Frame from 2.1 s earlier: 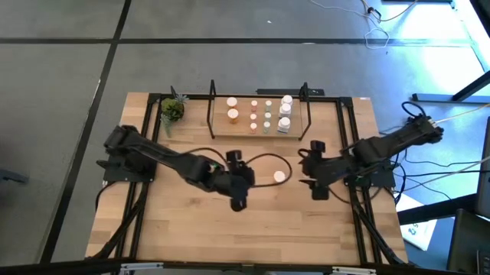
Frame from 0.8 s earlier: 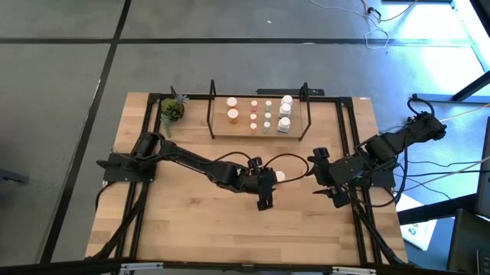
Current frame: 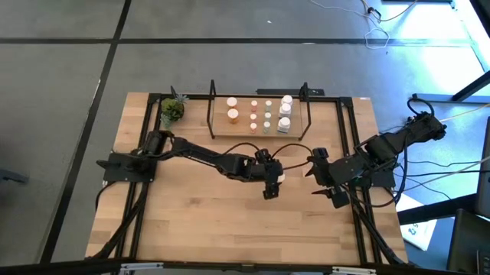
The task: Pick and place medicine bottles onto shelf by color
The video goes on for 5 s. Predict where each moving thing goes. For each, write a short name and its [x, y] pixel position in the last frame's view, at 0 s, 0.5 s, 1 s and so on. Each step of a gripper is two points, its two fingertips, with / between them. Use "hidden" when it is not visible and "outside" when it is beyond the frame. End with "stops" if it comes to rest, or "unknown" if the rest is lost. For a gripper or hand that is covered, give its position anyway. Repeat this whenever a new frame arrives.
robot's left gripper: [277, 166]/[281, 182] [277, 163]/[282, 183] [277, 164]/[281, 183] [276, 166]/[281, 184] [278, 165]/[283, 183] [278, 169]/[282, 183] [279, 172]/[281, 181] [272, 172]/[275, 181] [258, 158]/[263, 167] [235, 137]/[241, 144] [226, 125]/[233, 132]
robot's right gripper: [312, 194]/[306, 177] [312, 194]/[306, 177] [312, 194]/[306, 177] [312, 194]/[306, 177] [312, 194]/[306, 177] [312, 194]/[306, 177] [312, 194]/[306, 177] [312, 194]/[305, 178] [310, 194]/[304, 178] [301, 177]/[299, 160] [300, 176]/[299, 159]

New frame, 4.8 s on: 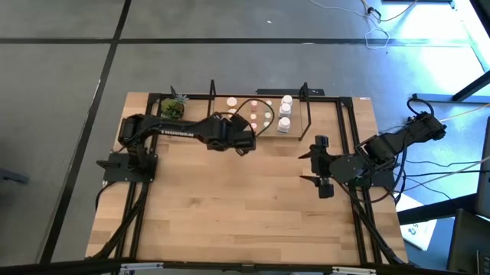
robot's right gripper: [300, 176]/[299, 159] [300, 176]/[299, 159] [298, 172]/[298, 154] [297, 171]/[298, 154] [294, 165]/[297, 148] [292, 164]/[295, 147] [292, 172]/[293, 155] [294, 181]/[293, 164] stops

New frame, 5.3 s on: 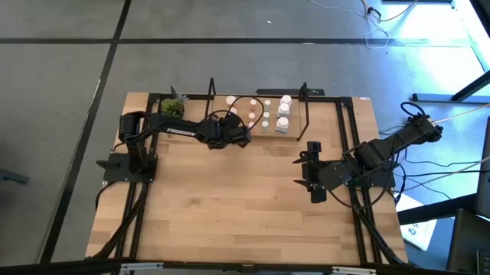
robot's left gripper: [229, 123]/[236, 127] [228, 122]/[237, 128] [227, 121]/[237, 127] [228, 122]/[237, 128] [227, 121]/[238, 128] [228, 118]/[239, 127] [229, 131]/[238, 144] [215, 152]/[221, 168] [193, 148]/[200, 164] [184, 148]/[190, 163] [183, 151]/[185, 166]
robot's right gripper: [294, 181]/[293, 164] [294, 181]/[293, 164] [294, 181]/[293, 164] [294, 181]/[293, 164] [294, 181]/[293, 164] [294, 181]/[293, 164] [294, 181]/[293, 164] [294, 181]/[293, 164] [293, 181]/[292, 164] [311, 187]/[305, 168] [331, 176]/[324, 158]

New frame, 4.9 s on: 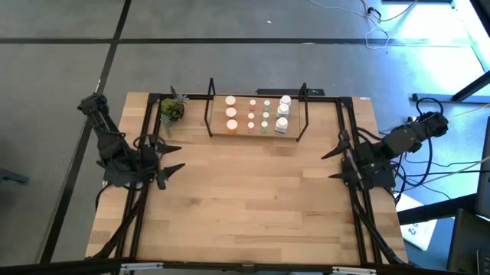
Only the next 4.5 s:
robot's left gripper: [182, 149]/[186, 164] [184, 157]/[182, 175] [187, 155]/[185, 172] [190, 156]/[188, 172] stops
robot's right gripper: [327, 178]/[320, 160] [342, 171]/[334, 154] [340, 173]/[333, 157] [334, 178]/[326, 162] [318, 189]/[311, 174] stops

